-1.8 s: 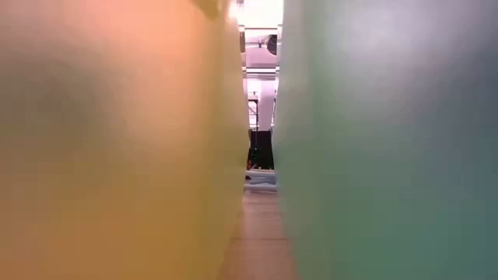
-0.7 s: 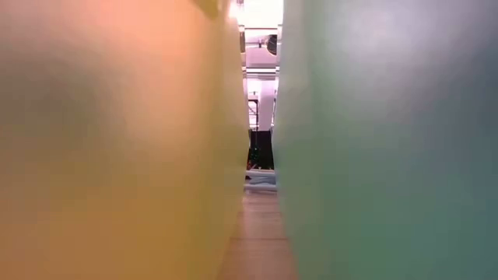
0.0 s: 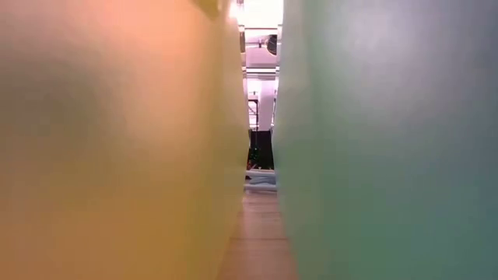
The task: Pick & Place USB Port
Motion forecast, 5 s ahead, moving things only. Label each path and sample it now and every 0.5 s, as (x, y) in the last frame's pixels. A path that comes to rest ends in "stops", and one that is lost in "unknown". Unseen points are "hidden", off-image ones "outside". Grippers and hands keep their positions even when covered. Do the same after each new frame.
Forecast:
yellow plastic bin: (120, 138) (120, 138) (120, 138) (120, 138) (120, 138) (120, 138) (120, 138) (120, 138) (120, 138) (128, 137) (141, 136)

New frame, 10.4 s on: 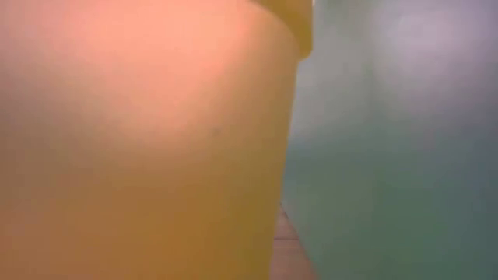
yellow plastic bin: (145, 136) (145, 136) (145, 136) (172, 137) (199, 138) stops

